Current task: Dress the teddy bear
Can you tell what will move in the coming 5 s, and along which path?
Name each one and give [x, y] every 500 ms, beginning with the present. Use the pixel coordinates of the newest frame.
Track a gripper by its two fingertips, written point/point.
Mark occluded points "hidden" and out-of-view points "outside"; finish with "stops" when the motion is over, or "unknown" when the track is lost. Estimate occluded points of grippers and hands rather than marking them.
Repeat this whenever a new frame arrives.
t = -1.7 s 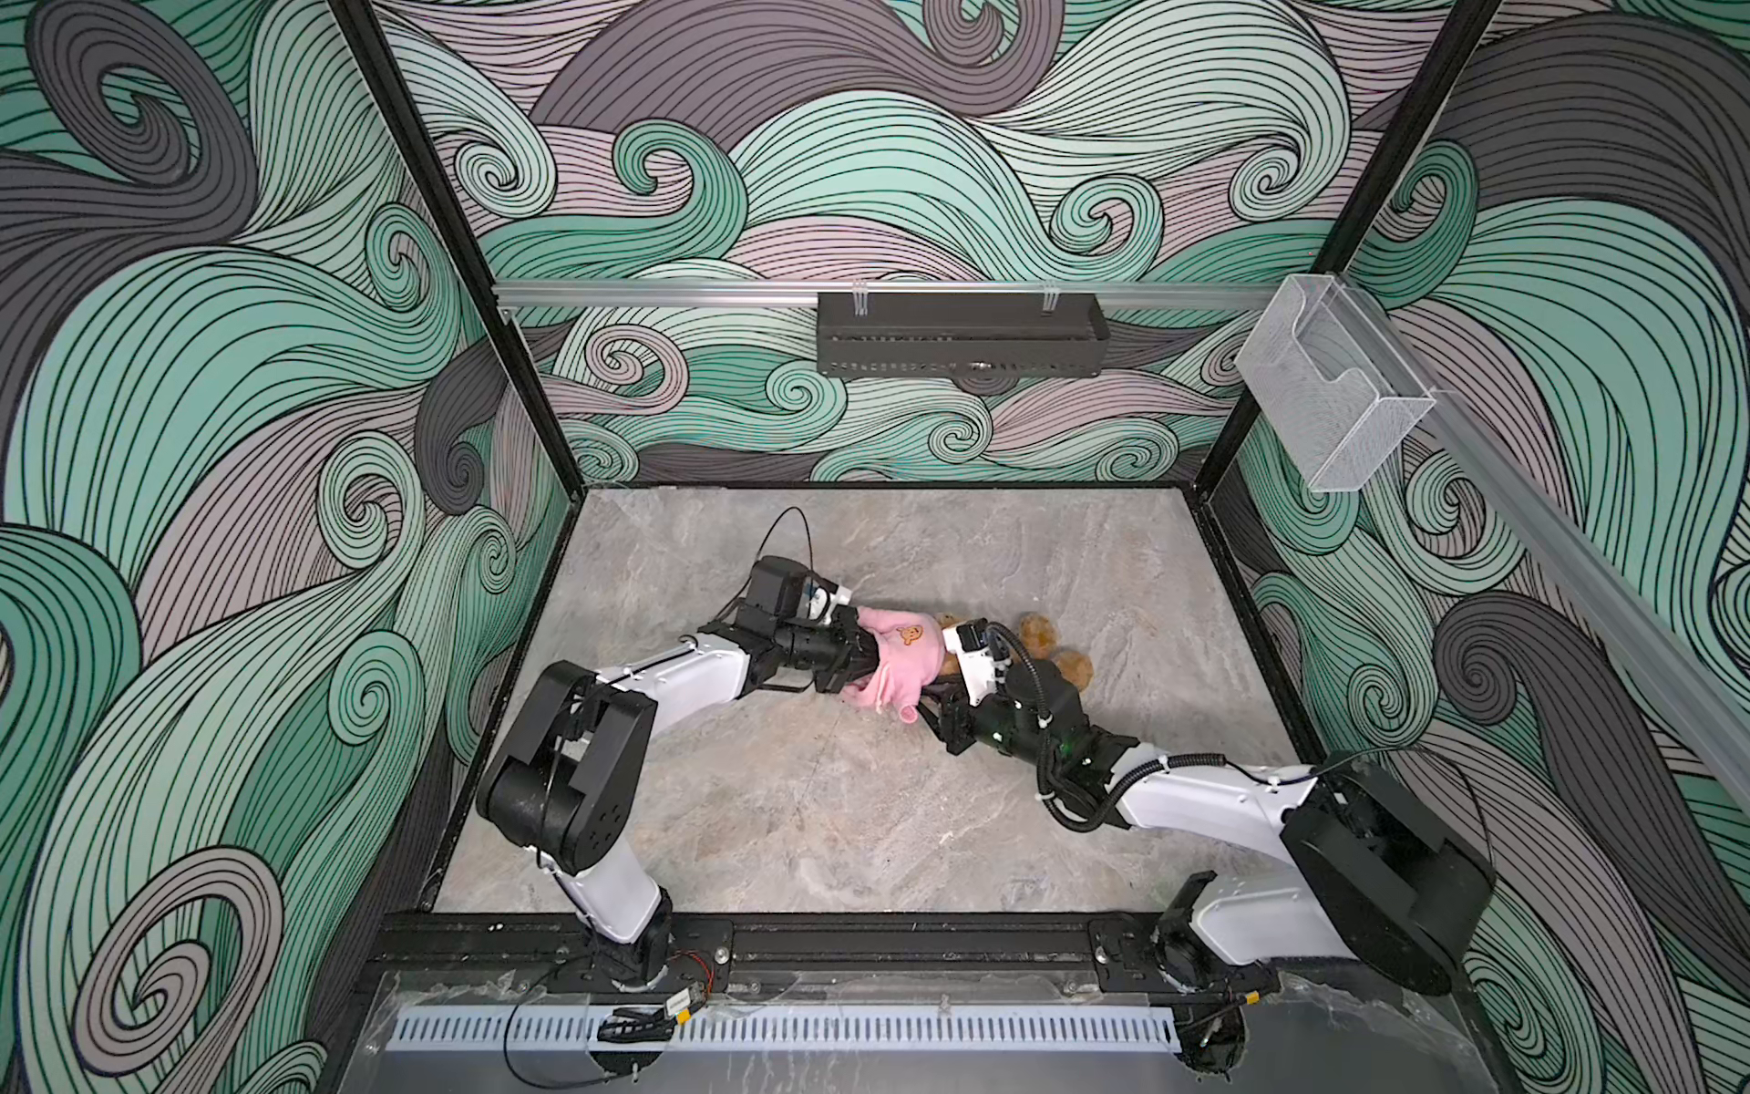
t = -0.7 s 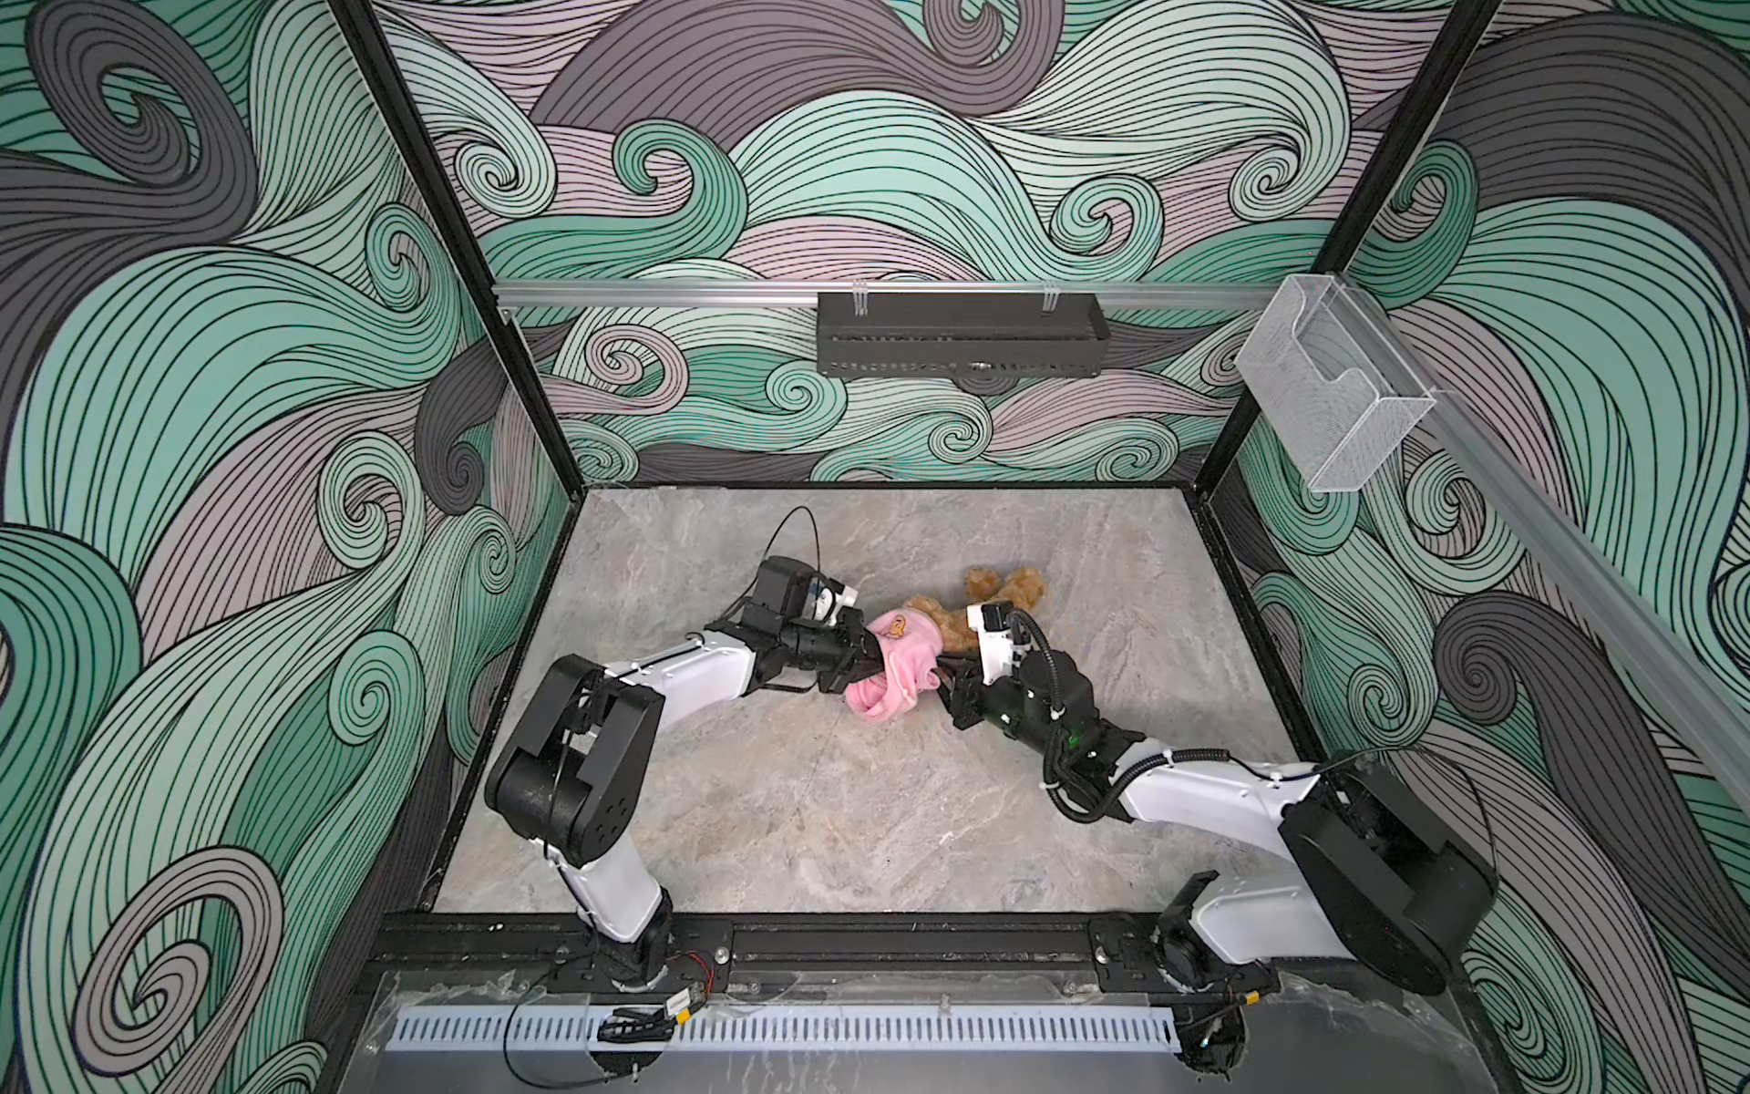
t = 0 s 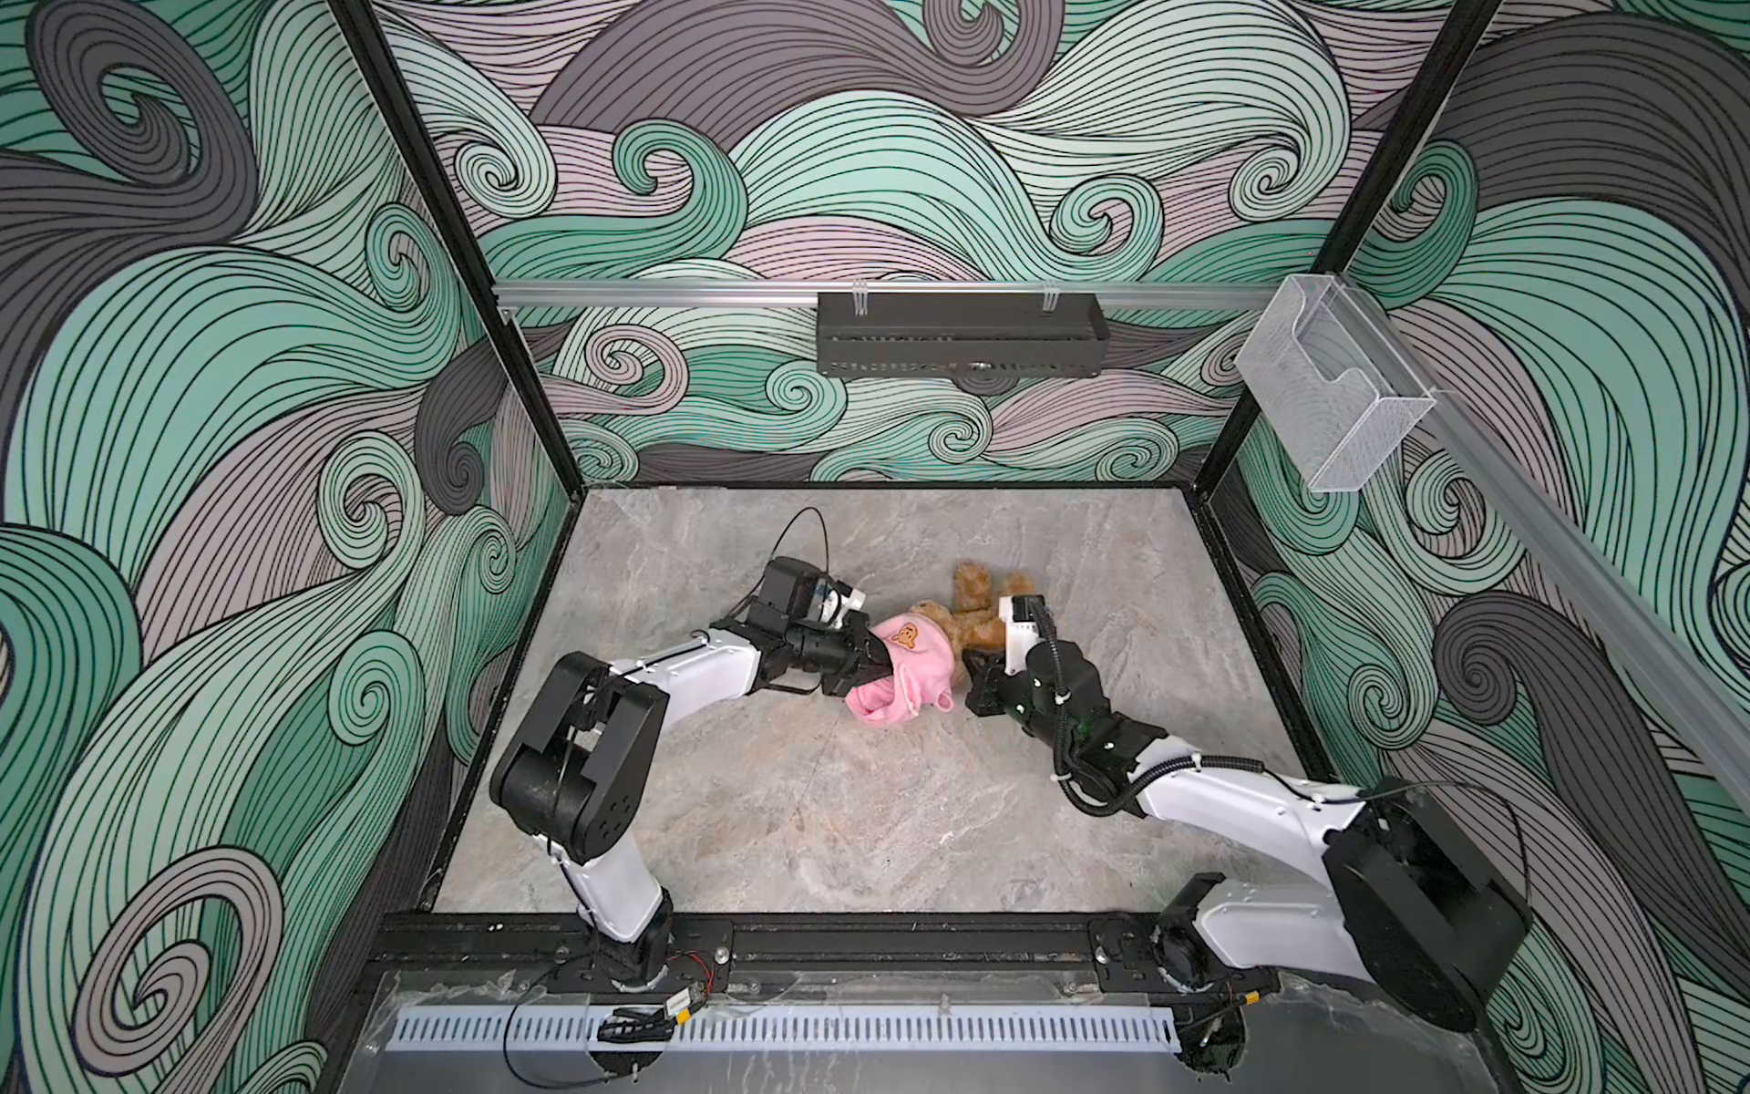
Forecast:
brown teddy bear: [962, 635] [974, 655] [976, 659] [974, 660] [969, 662] [970, 664] [982, 669] stops
pink teddy shirt: [902, 667] [907, 670] [908, 670] [902, 669] [895, 667] [900, 669] [920, 675] [927, 672] [914, 670] [908, 649] [912, 633]
robot's left gripper: [906, 667]/[907, 666] [909, 667]/[910, 665] [909, 670]/[910, 668] [908, 669]/[909, 668] [907, 670]/[907, 669] [906, 671]/[907, 670] [901, 666]/[901, 664] [902, 660]/[903, 659] [897, 659]/[898, 659] [902, 626]/[902, 627] [911, 615]/[912, 617]
robot's right gripper: [962, 653]/[963, 653] [971, 675]/[980, 672] [947, 687]/[953, 684] [937, 683]/[945, 679] [927, 675]/[934, 673] [928, 668]/[929, 668] [982, 687]/[983, 687] [996, 681]/[996, 681] [985, 682]/[992, 681] [989, 623]/[1007, 619] [952, 609]/[965, 610]

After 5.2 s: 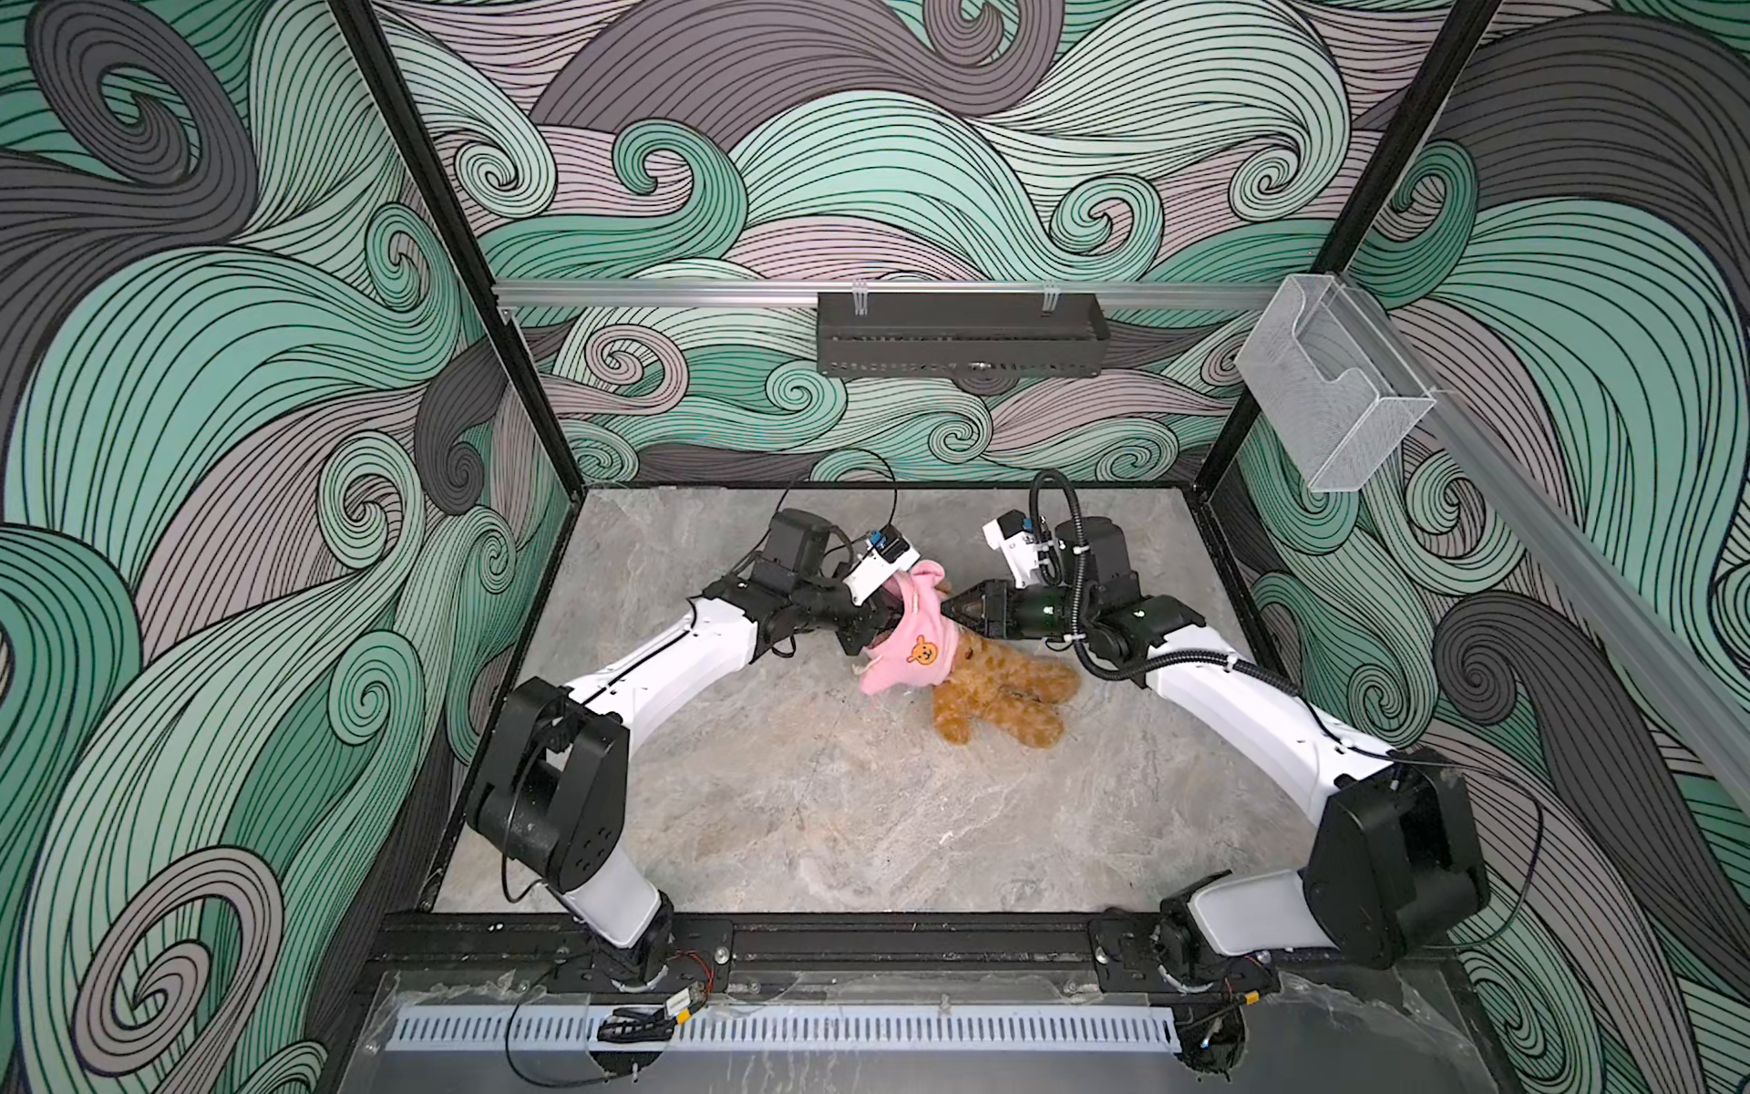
brown teddy bear: [987, 681] [987, 681] [980, 686] [973, 680] [967, 672] [972, 665] [977, 655] [970, 638] [969, 625] stops
robot's right gripper: [943, 608]/[954, 609] [955, 601]/[955, 601] [986, 618]/[987, 619] [978, 632]/[979, 632] [967, 642]/[978, 640] [927, 714]/[934, 707] [916, 691]/[923, 686] [921, 663]/[934, 658] [920, 652]/[937, 647] [923, 645]/[936, 643] [944, 642]/[945, 641]

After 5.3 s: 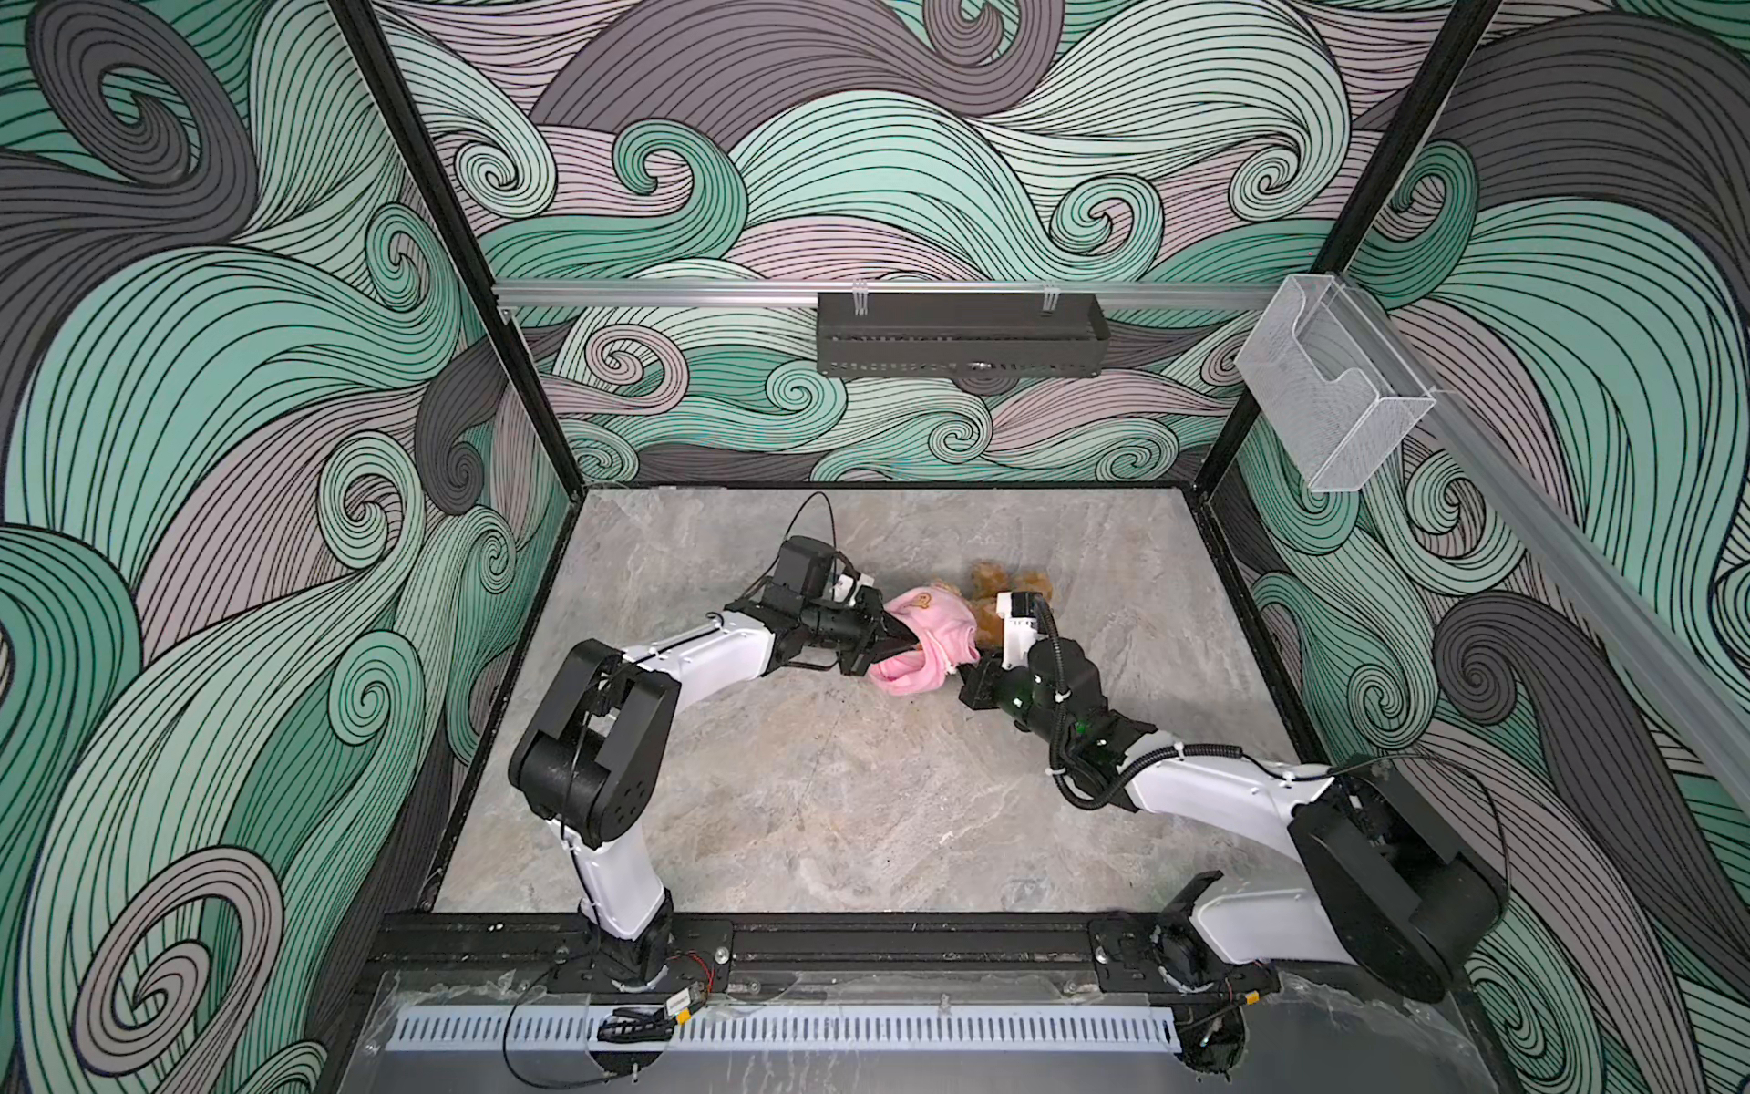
brown teddy bear: [976, 618] [984, 626] [998, 637] [988, 644] [978, 655] [972, 664] [981, 662] [991, 662] [980, 645] [922, 573] [926, 558]
pink teddy shirt: [924, 640] [935, 654] [957, 670] [945, 671] [933, 680] [925, 685] [930, 679] [942, 681] [937, 665] [889, 597] [891, 581]
robot's left gripper: [920, 643]/[921, 641] [921, 654]/[922, 652] [899, 639]/[900, 637] [908, 679]/[921, 666] [909, 682]/[920, 671] [898, 699]/[910, 686] [920, 676]/[934, 659] [948, 685]/[961, 670] [944, 659]/[945, 657] [888, 576]/[888, 574] [893, 570]/[892, 568]
robot's right gripper: [955, 647]/[955, 647] [972, 668]/[973, 668] [1001, 678]/[1001, 678] [966, 674]/[971, 675] [995, 638]/[1014, 635] [982, 633]/[994, 633] [986, 644]/[994, 644] [976, 650]/[981, 651] [993, 636]/[1010, 636] [960, 660]/[977, 645] [929, 655]/[939, 645]

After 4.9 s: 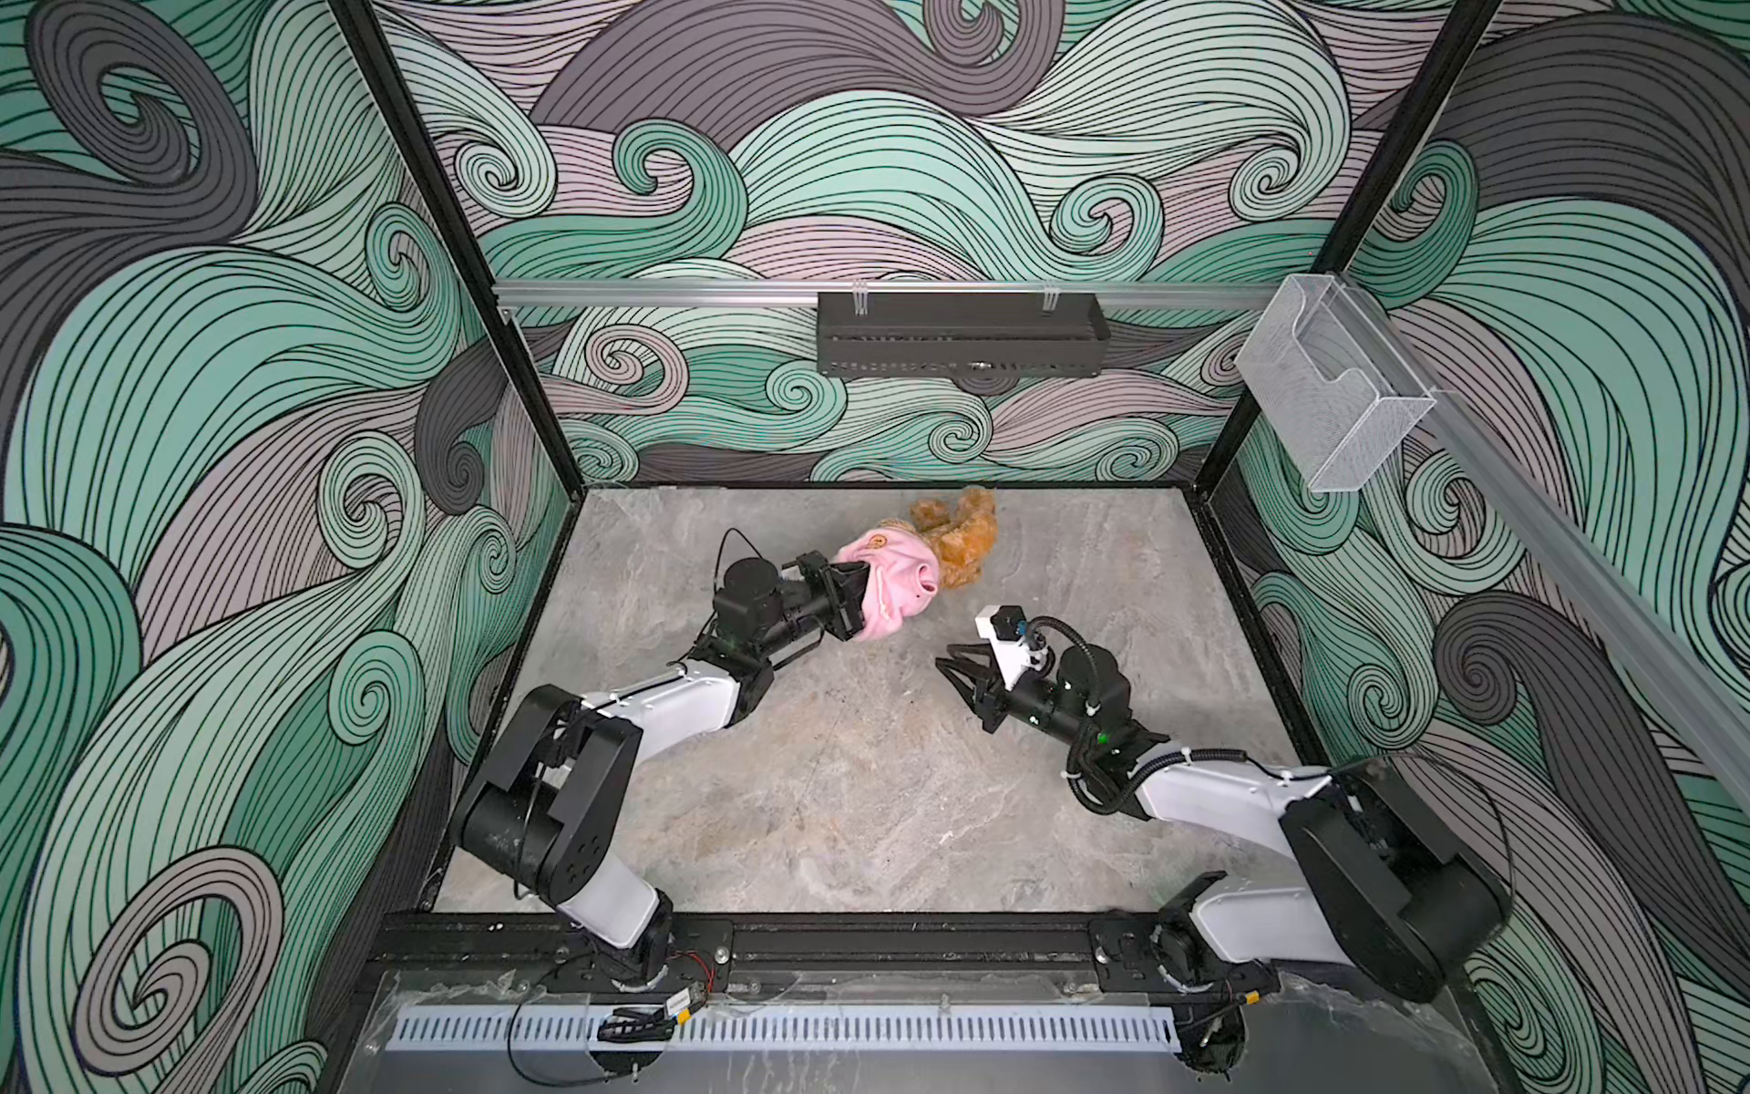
brown teddy bear: [924, 558] [931, 557] [938, 556] [943, 547] [951, 600] [949, 588] [949, 587] [952, 582] stops
pink teddy shirt: [889, 580] [898, 585] [908, 589] [922, 596] [919, 609] [919, 604] [919, 602] [920, 602] [924, 602] [929, 604] [939, 616]
robot's left gripper: [888, 565]/[888, 563] [904, 578]/[904, 576] [907, 578]/[906, 575] [911, 585]/[910, 583] [911, 593]/[911, 591] [914, 589]/[913, 586] [915, 587]/[914, 585] [918, 588]/[917, 586] [922, 590]/[922, 588] [924, 593]/[923, 591] [929, 604]/[929, 601]
robot's right gripper: [937, 662]/[947, 651] [916, 627]/[925, 619] [917, 622]/[927, 613] [949, 611]/[950, 611] [988, 626]/[990, 625] [945, 644]/[949, 642] [933, 634]/[939, 629] [928, 630]/[939, 621] [927, 623]/[938, 616] [937, 618]/[942, 616] [957, 623]/[957, 623]

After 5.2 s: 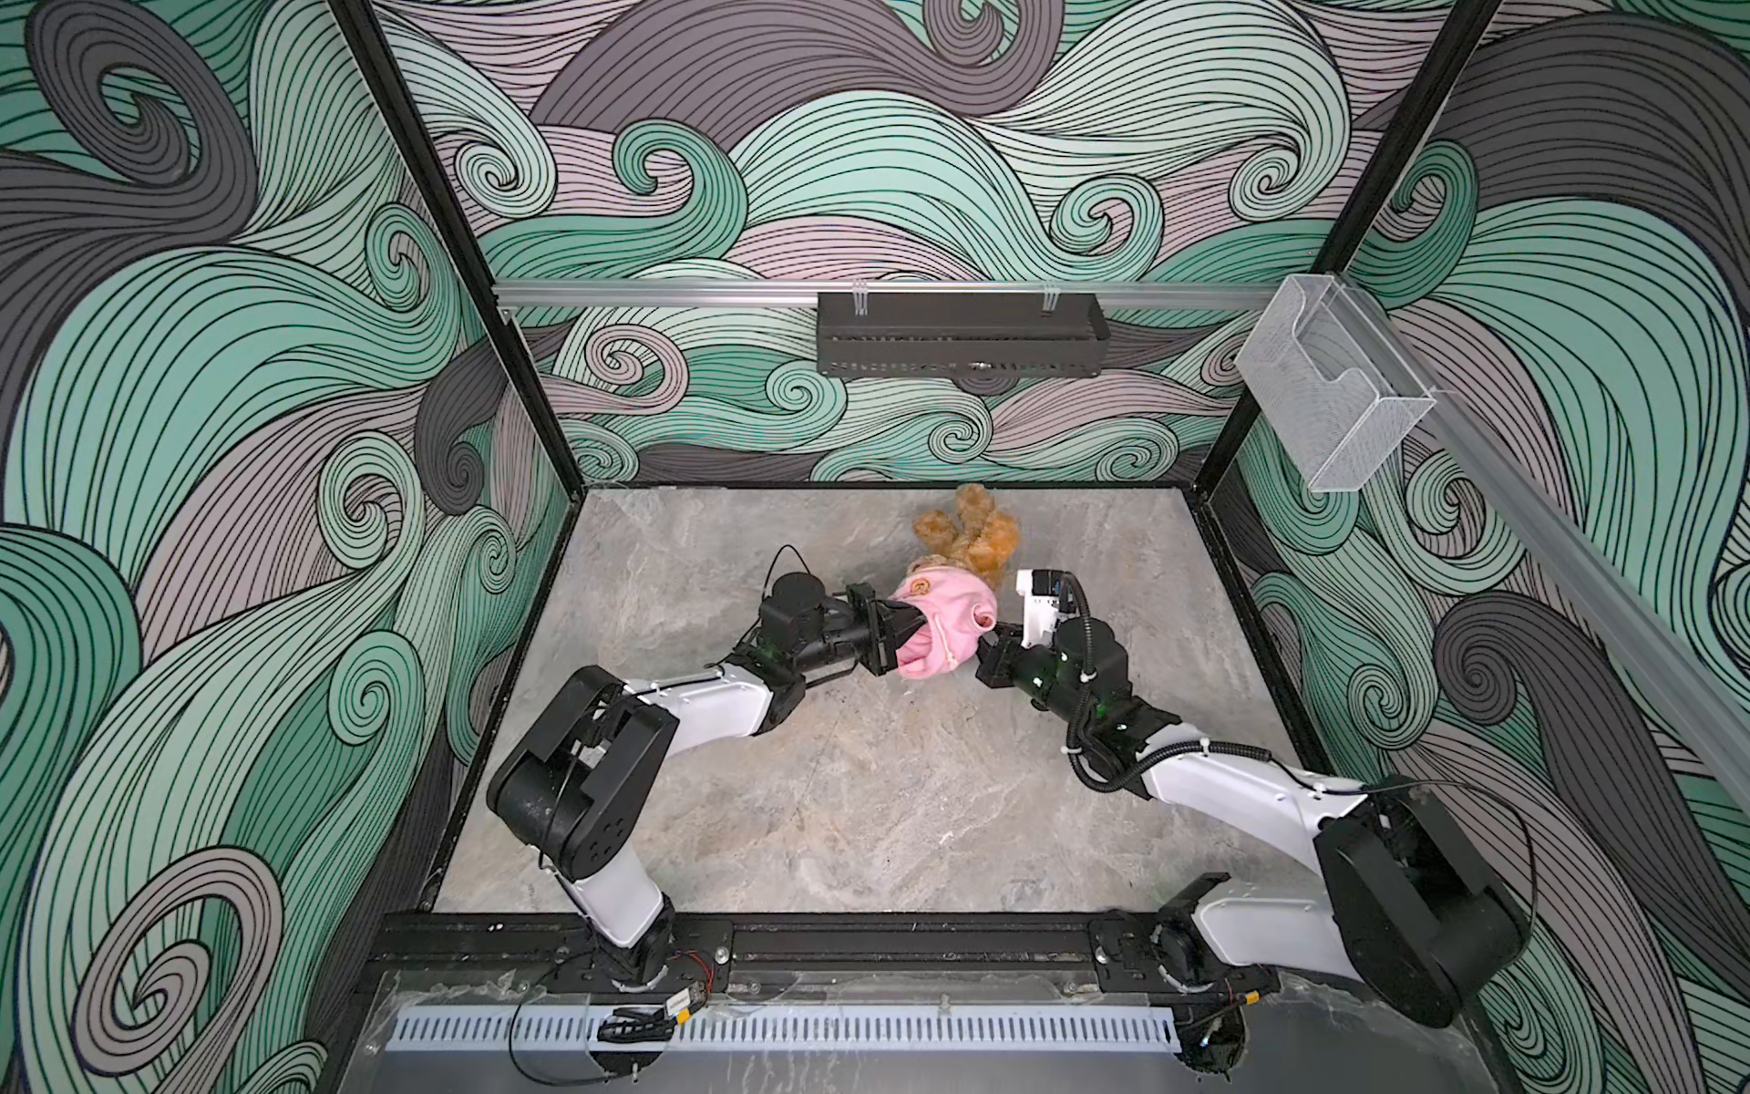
brown teddy bear: [960, 569] [954, 580] [948, 583] [930, 592] [982, 624] [968, 689] [969, 711] stops
pink teddy shirt: [943, 621] [946, 629] [937, 627] [898, 603] [918, 637] [875, 697] stops
robot's left gripper: [932, 610]/[932, 608] [934, 621]/[934, 619] [926, 622]/[926, 620] [890, 562]/[892, 560] [888, 639]/[888, 641] [888, 708]/[887, 710] [888, 728]/[887, 730] [891, 717]/[890, 719] stops
robot's right gripper: [969, 623]/[969, 623] [976, 634]/[977, 634] [991, 641]/[994, 640] [1034, 639]/[1049, 638] [1079, 601]/[1093, 603] [997, 635]/[1008, 636] [914, 674]/[921, 675] [905, 712]/[912, 713] [896, 702]/[903, 703] [881, 715]/[887, 714] [914, 690]/[915, 690]

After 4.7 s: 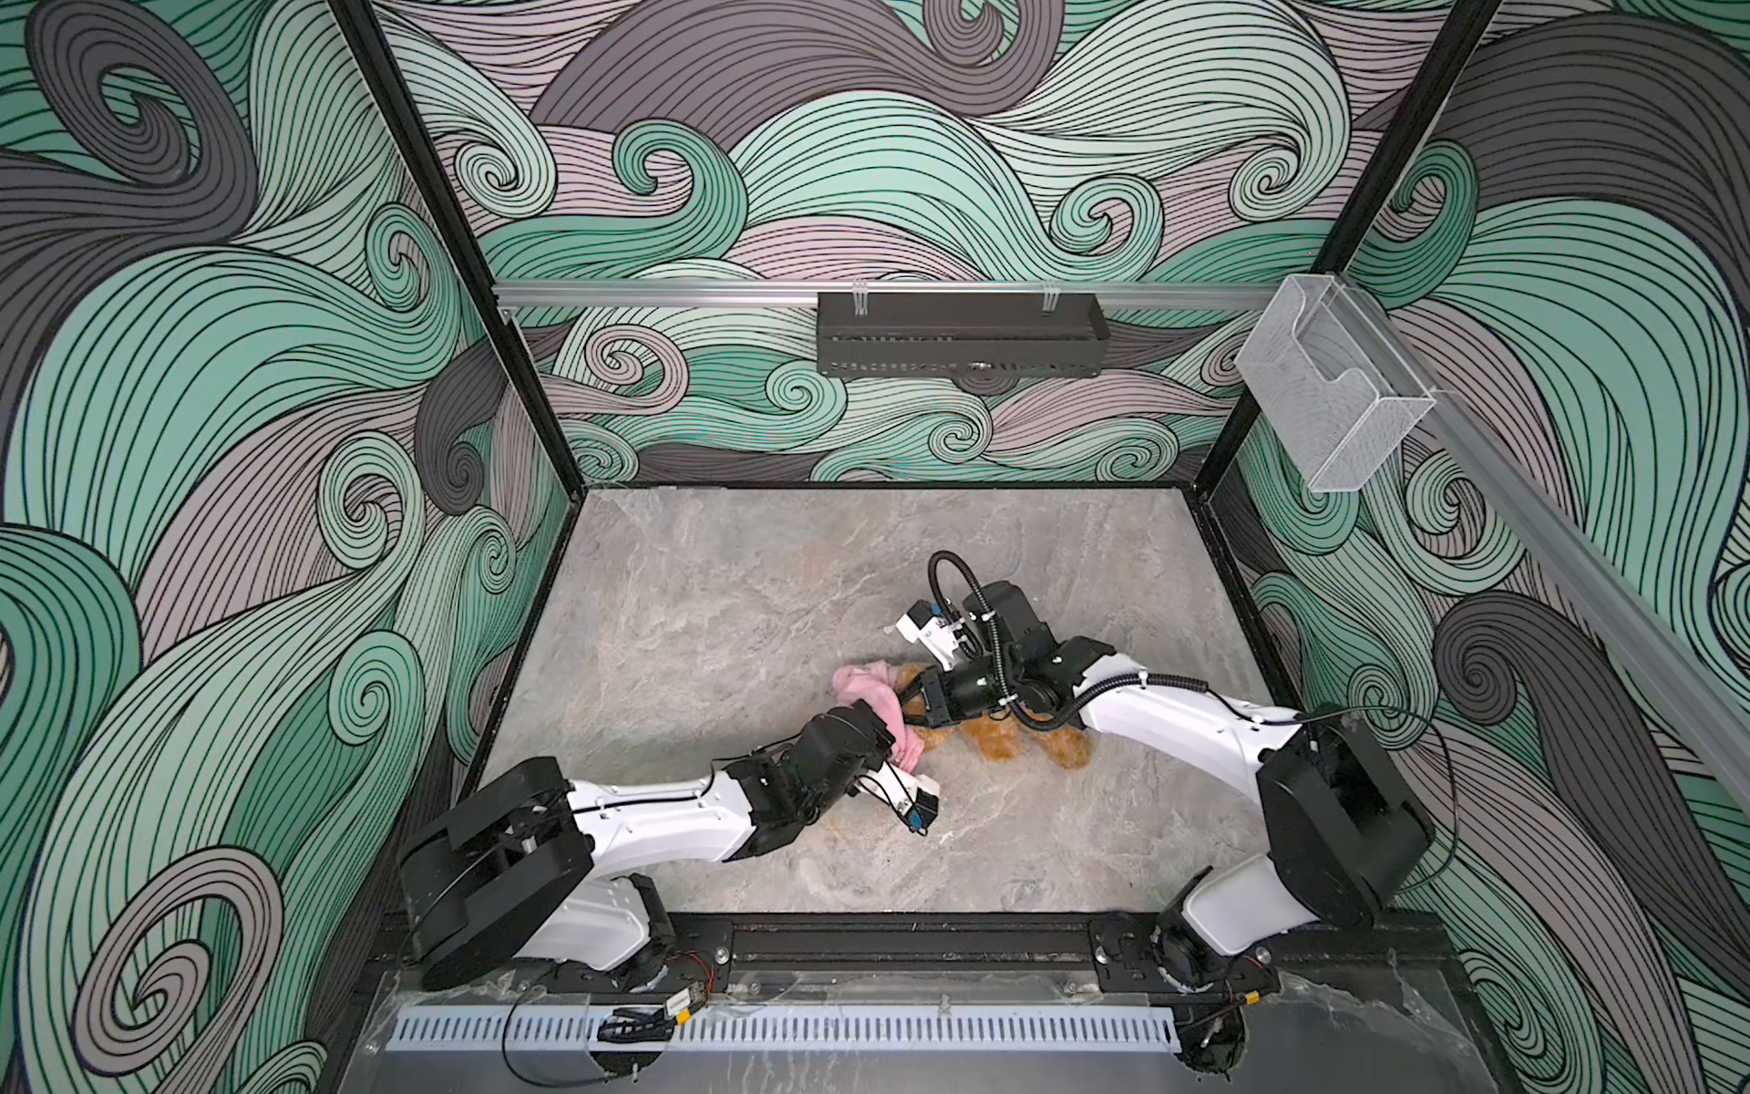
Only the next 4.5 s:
pink teddy shirt: [878, 706] [887, 699] [901, 696] [893, 700] [895, 700] [905, 698] [913, 695] [913, 693] [902, 685] [889, 677]
robot's right gripper: [886, 716]/[887, 716] [923, 686]/[923, 686] [948, 692]/[949, 692] [979, 682]/[986, 685] [935, 689]/[944, 688] [918, 687]/[918, 687] [971, 681]/[971, 681] [961, 678]/[962, 677] [966, 656]/[979, 650] [945, 701]/[955, 697]

